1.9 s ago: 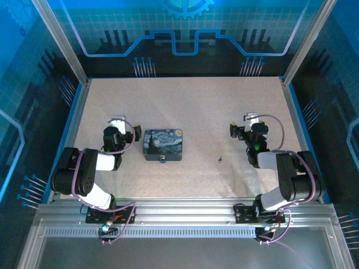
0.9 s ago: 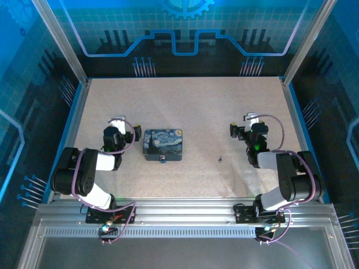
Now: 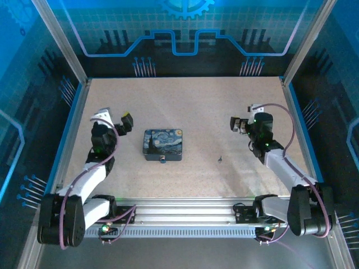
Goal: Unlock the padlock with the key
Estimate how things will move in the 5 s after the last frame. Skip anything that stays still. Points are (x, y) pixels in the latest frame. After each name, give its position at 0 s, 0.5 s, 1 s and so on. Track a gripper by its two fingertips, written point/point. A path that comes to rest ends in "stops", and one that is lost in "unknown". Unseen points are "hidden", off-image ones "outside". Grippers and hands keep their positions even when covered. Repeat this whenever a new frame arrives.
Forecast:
small silver key: (220, 160) (220, 160) hidden hidden hidden hidden hidden hidden (212, 134) (198, 133) (193, 135)
robot's left gripper: (107, 117)/(126, 113) (134, 129)/(149, 123) (147, 136)/(163, 131) (148, 136)/(163, 131) (148, 136)/(163, 131) (148, 136)/(163, 131) (148, 136)/(163, 131) (151, 134)/(165, 128) (165, 131)/(173, 124) (185, 130)/(191, 126) (191, 132)/(196, 129)
robot's right gripper: (235, 118)/(255, 118) (216, 149)/(232, 148) (214, 160)/(224, 159) (216, 161)/(223, 160) (217, 161)/(223, 161) (219, 161)/(223, 161) (221, 161)/(221, 161) (221, 158)/(222, 158) (215, 140)/(215, 140) (200, 136)/(200, 136) (195, 138)/(195, 138)

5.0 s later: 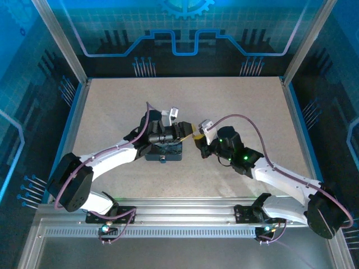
robot's left gripper: (192, 132)/(196, 130) (193, 131)/(195, 130) (193, 131)/(193, 131) (189, 126)/(190, 125) (189, 124)/(190, 124) (190, 123)/(190, 123) (190, 123)/(190, 123) (186, 124)/(190, 123) (156, 128)/(172, 127) (153, 132)/(172, 134) (155, 131)/(172, 134)
robot's right gripper: (195, 138)/(195, 138) (194, 139)/(194, 139) (194, 140)/(195, 139) (197, 136)/(202, 131) (192, 137)/(195, 133) (191, 133)/(192, 131) (191, 132)/(192, 131) (193, 132)/(193, 132) (197, 135)/(197, 135) (199, 136)/(200, 136) (200, 136)/(200, 136)

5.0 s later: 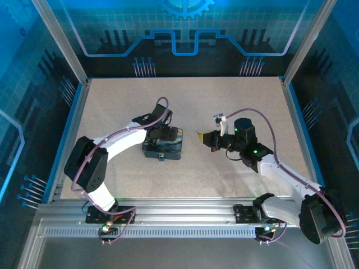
blue Starry Night tin box: (163, 143) (173, 137) (185, 131) stops
small blue padlock: (162, 158) (170, 151) (178, 144) (178, 144) (178, 144) (178, 144) (178, 144) hidden hidden hidden hidden
small silver key: (198, 133) (203, 133) (209, 137) (209, 137) (200, 134) (193, 131) (190, 129) stops
robot's left gripper: (155, 131)/(172, 134) (166, 125)/(183, 130) (180, 118)/(194, 125) (181, 111)/(197, 120) (158, 128)/(175, 134) (167, 143)/(178, 144) (169, 145)/(179, 146) (172, 143)/(182, 145) (176, 143)/(184, 146) stops
robot's right gripper: (200, 136)/(200, 136) (205, 136)/(205, 136) (210, 139)/(210, 139) (210, 140)/(210, 140) (204, 141)/(204, 141) (192, 130)/(192, 130) stops

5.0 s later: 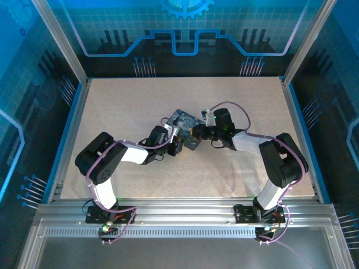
blue Starry Night tin box: (186, 130) (184, 131) (183, 131) (181, 132) stops
small silver key: (190, 129) (192, 137) (194, 145) (191, 147) (188, 149) (189, 148) (188, 147) stops
robot's right gripper: (191, 131)/(191, 131) (194, 127)/(194, 127) (197, 144)/(197, 144) (192, 154)/(192, 154) (191, 151)/(191, 151) (191, 150)/(191, 150) (190, 149)/(190, 149) stops

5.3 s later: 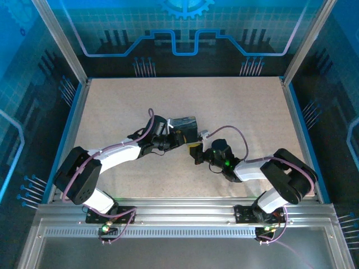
small silver key: (187, 145) (186, 144) (185, 143) (185, 141) (184, 140) (184, 141) (184, 145) (182, 149) stops
robot's left gripper: (182, 143)/(185, 141) (181, 142)/(184, 141) (181, 142)/(184, 140) (181, 141)/(184, 139) (181, 140)/(183, 139) (180, 140)/(184, 139) (180, 144)/(186, 141) (171, 147)/(180, 143) (171, 150)/(177, 145) (174, 150)/(179, 146) (176, 150)/(180, 147)
robot's right gripper: (189, 147)/(189, 147) (188, 146)/(188, 146) (187, 145)/(187, 145) (186, 144)/(186, 143) (185, 142)/(185, 142) (185, 143)/(185, 143) (185, 147)/(185, 147) (182, 151)/(183, 151) (181, 153)/(182, 153) stops

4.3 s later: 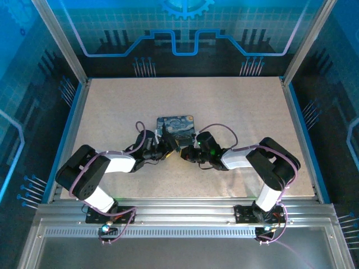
robot's right gripper: (180, 154)/(181, 154) (180, 154)/(180, 154) (179, 153)/(179, 154) (180, 153)/(182, 155) (187, 149)/(194, 150) (189, 147)/(204, 135) (188, 157)/(198, 137) (183, 163)/(188, 144) (181, 165)/(184, 148) (178, 160)/(181, 150) (179, 156)/(180, 151)

